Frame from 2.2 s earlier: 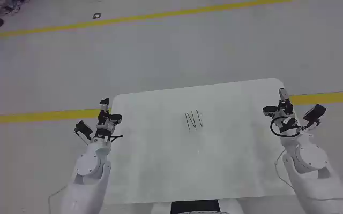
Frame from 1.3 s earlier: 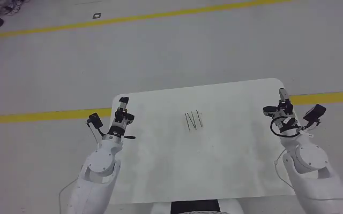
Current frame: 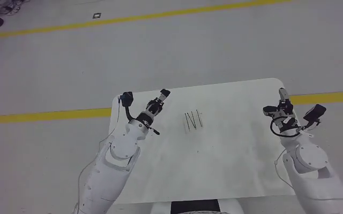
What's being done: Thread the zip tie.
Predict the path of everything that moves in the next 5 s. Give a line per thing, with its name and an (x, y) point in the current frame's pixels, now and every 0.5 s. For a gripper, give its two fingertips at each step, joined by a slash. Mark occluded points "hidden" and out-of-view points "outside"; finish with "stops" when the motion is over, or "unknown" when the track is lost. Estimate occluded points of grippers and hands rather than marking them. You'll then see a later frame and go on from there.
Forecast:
robot's left gripper: (157, 105)/(168, 91) (169, 106)/(189, 96) (169, 106)/(189, 96) (169, 106)/(189, 96) (175, 108)/(201, 107) (177, 110)/(203, 110) (182, 110)/(209, 113) (179, 112)/(207, 117) (184, 115)/(212, 119) (189, 119)/(217, 124) (187, 118)/(215, 122)

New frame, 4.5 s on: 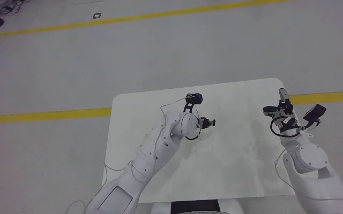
robot's left gripper: (189, 119)/(217, 124) (187, 118)/(215, 122) (183, 120)/(213, 124) (184, 122)/(214, 124) (188, 123)/(217, 123) (189, 123)/(218, 123) (187, 120)/(215, 120) (190, 120)/(207, 120) (193, 119)/(203, 119) (193, 119)/(201, 119) (194, 119)/(199, 119)

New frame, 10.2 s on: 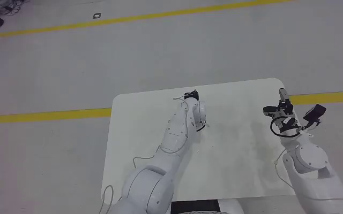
black zip tie: hidden hidden hidden hidden (207, 126) (208, 127) (211, 129) (214, 131) (215, 134) (214, 137) (217, 141)
robot's left gripper: (194, 119)/(200, 119) (196, 120)/(198, 120) (197, 119)/(197, 119) (197, 117)/(197, 117) (204, 125)/(204, 125) (208, 128)/(209, 128) (211, 130)/(212, 130) (213, 131)/(214, 131) (217, 136)/(217, 136) (216, 139)/(217, 139) (220, 144)/(220, 144)

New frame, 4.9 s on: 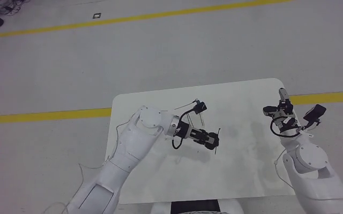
black zip tie: (217, 141) (219, 142) (217, 141) (215, 139) (213, 136) (212, 135) (211, 135) (212, 135) (212, 137) (214, 141) (213, 141)
robot's left gripper: (220, 143)/(220, 143) (221, 144)/(221, 144) (222, 147)/(222, 147) (215, 140)/(215, 140) (214, 135)/(214, 135) (213, 137)/(213, 137) (213, 137)/(213, 137) (213, 137)/(213, 137) (213, 137)/(213, 137) (217, 142)/(217, 142) (213, 143)/(213, 143)
robot's right gripper: (283, 88)/(267, 108) (283, 88)/(267, 108) (283, 88)/(267, 108) (283, 88)/(267, 108) (283, 88)/(267, 108) (283, 88)/(267, 108) (283, 88)/(267, 108) (249, 103)/(246, 113) (244, 107)/(243, 114) (231, 109)/(232, 113) (230, 109)/(231, 112)

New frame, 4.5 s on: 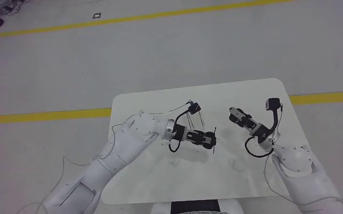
black zip tie: (214, 141) (213, 141) (212, 142) (211, 143) (213, 142) (213, 138) (210, 136) (208, 134) (207, 133) (205, 132) (201, 130)
robot's left gripper: (217, 142)/(217, 142) (213, 143)/(213, 143) (213, 144)/(213, 144) (214, 145)/(214, 145) (215, 145)/(215, 145) (215, 140)/(215, 140) (211, 138)/(212, 138) (210, 135)/(210, 135) (208, 135)/(209, 135) (207, 133)/(207, 133) (204, 132)/(204, 132)
robot's right gripper: (231, 109)/(232, 113) (230, 109)/(231, 112) (224, 111)/(226, 113) (224, 112)/(225, 113) (225, 110)/(226, 111) (223, 115)/(227, 114) (227, 109)/(223, 126) (226, 110)/(221, 136) (230, 109)/(217, 140) stops

